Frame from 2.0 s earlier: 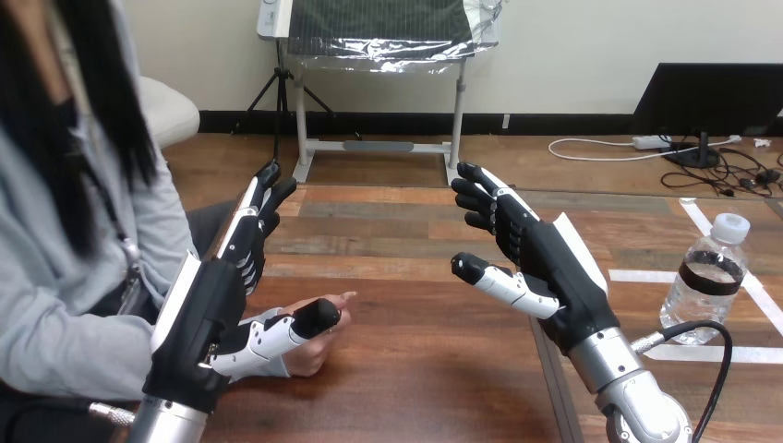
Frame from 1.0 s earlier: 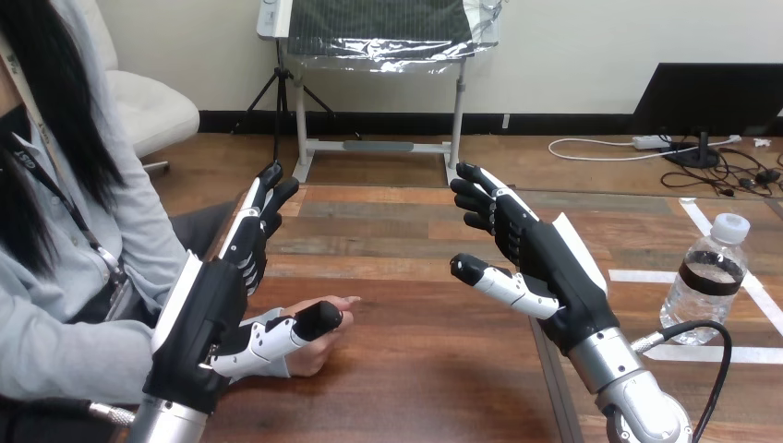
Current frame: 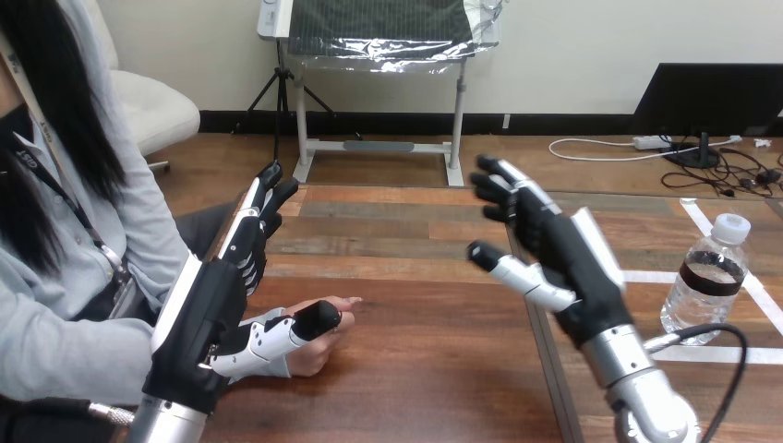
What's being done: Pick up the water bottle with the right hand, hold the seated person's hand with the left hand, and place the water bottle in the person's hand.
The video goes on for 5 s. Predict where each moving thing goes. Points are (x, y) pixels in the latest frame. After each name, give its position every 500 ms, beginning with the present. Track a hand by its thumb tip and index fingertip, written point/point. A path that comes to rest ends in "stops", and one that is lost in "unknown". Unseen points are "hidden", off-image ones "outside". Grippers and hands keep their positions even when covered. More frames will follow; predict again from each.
left robot hand: (334, 313)/(276, 165) (334, 313)/(276, 165) (335, 316)/(279, 166) (336, 317)/(280, 166) (333, 317)/(278, 166) (328, 315)/(272, 163) (321, 314)/(266, 163) (318, 318)/(262, 167) (315, 322)/(261, 171) stops
right robot hand: (473, 251)/(481, 160) (522, 215)/(536, 129) (577, 165)/(615, 72) (619, 126)/(679, 24) (634, 119)/(714, 16) (648, 125)/(738, 38) (669, 138)/(768, 65) (675, 164)/(779, 106) (672, 188)/(769, 132) (669, 207)/(759, 158) (664, 223)/(747, 176)

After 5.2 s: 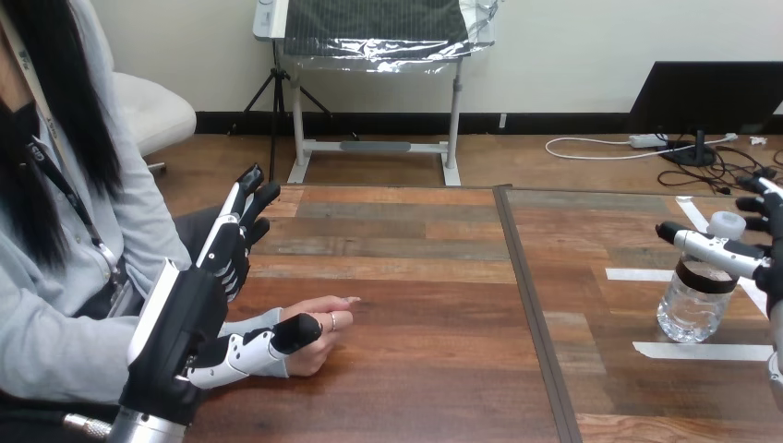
clear water bottle with black band: (706, 280) (702, 279) (685, 276) (666, 274) (662, 273) (657, 275) (648, 274) (636, 269) (625, 265) (606, 259) (581, 253)
left robot hand: (314, 326)/(258, 168) (313, 326)/(255, 164) (307, 325)/(248, 162) (302, 323)/(242, 161) (301, 324)/(240, 161) (302, 326)/(240, 162) (305, 333)/(244, 171) (309, 344)/(250, 186) (313, 355)/(257, 200) (299, 367)/(255, 216) (274, 379)/(247, 232)
right robot hand: (661, 229)/(741, 181) (646, 240)/(725, 193) (625, 259)/(698, 209) (617, 275)/(680, 225) (618, 279)/(667, 236) (620, 274)/(652, 246) (615, 268)/(639, 246) (605, 262)/(629, 241) (596, 256)/(619, 235) (578, 250)/(602, 227) (554, 245)/(581, 217)

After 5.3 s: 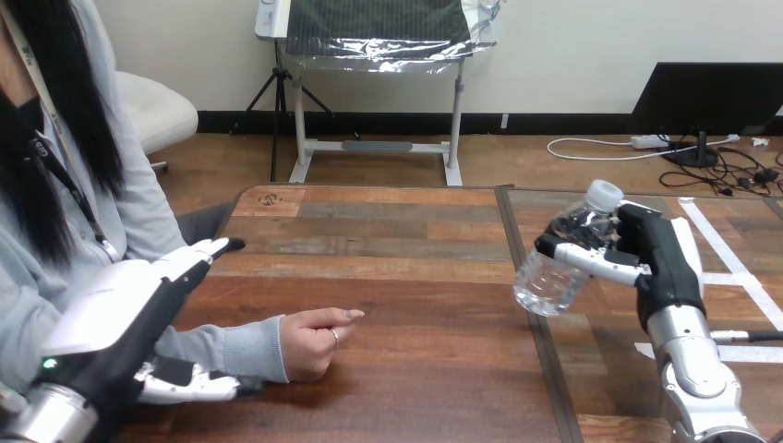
clear water bottle with black band: (566, 250) (552, 244) (538, 233) (527, 202) (520, 186) (521, 172) (518, 174) (505, 187) (482, 211) (459, 240) (442, 258)
left robot hand: (259, 387)/(242, 242) (239, 394)/(243, 258) (228, 398)/(243, 274) (217, 425)/(232, 324) (215, 427)/(228, 329) (216, 427)/(229, 327) (217, 425)/(232, 324) (217, 419)/(232, 322) (223, 409)/(239, 320) (234, 399)/(252, 316) (242, 394)/(261, 311)
right robot hand: (540, 242)/(568, 212) (525, 239)/(553, 206) (513, 230)/(540, 196) (504, 202)/(520, 169) (497, 187)/(508, 158) (495, 175)/(505, 147) (493, 177)/(502, 149) (483, 189)/(489, 162) (462, 212)/(470, 185) (441, 239)/(450, 211) (422, 260)/(436, 227)
person's hand: (362, 313)/(346, 332) (365, 313)/(347, 332) (363, 316)/(346, 333) (362, 324)/(344, 340) (362, 326)/(344, 341) (363, 326)/(345, 342) (367, 328)/(349, 344) (367, 323)/(349, 341) (367, 326)/(352, 345) (371, 324)/(371, 353) (374, 310)/(404, 361)

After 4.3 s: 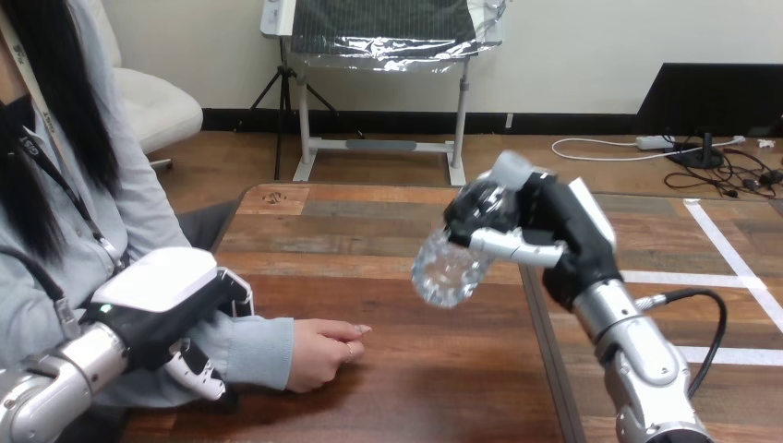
clear water bottle with black band: (466, 233) (449, 251) (432, 269) (422, 270) (415, 270) stops
left robot hand: (231, 401)/(248, 318) (239, 396)/(258, 313) (247, 390)/(267, 308) (256, 377)/(277, 294) (265, 365)/(286, 280) (274, 359)/(293, 274) (278, 359)/(296, 273) stops
right robot hand: (449, 231)/(456, 204) (429, 251)/(442, 220) (410, 272)/(427, 236) (395, 275)/(409, 241) (385, 277)/(397, 244) (383, 279)/(394, 246) (380, 281)/(392, 248) (379, 281)/(391, 248) (379, 279)/(391, 247) stops
person's hand: (369, 329)/(357, 350) (373, 315)/(391, 358) (376, 301)/(425, 366) (380, 292)/(444, 348) (384, 286)/(450, 329) (385, 286)/(441, 320) (385, 287)/(438, 320) (385, 288)/(438, 321) (385, 285)/(437, 318) stops

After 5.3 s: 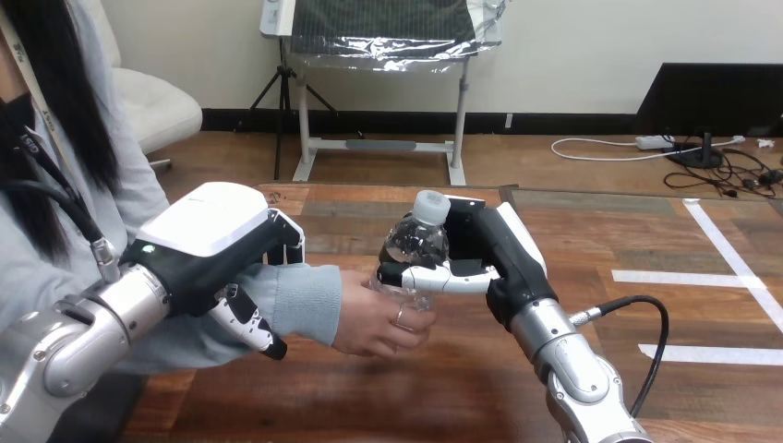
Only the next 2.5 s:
left robot hand: (283, 355)/(298, 268) (286, 354)/(302, 267) (295, 351)/(313, 262) (298, 357)/(319, 258) (298, 362)/(327, 236) (293, 368)/(319, 228)
right robot hand: (379, 273)/(393, 241) (377, 272)/(395, 229) (372, 278)/(387, 210) (379, 270)/(395, 202) (388, 264)/(406, 197) (382, 260)/(407, 196)

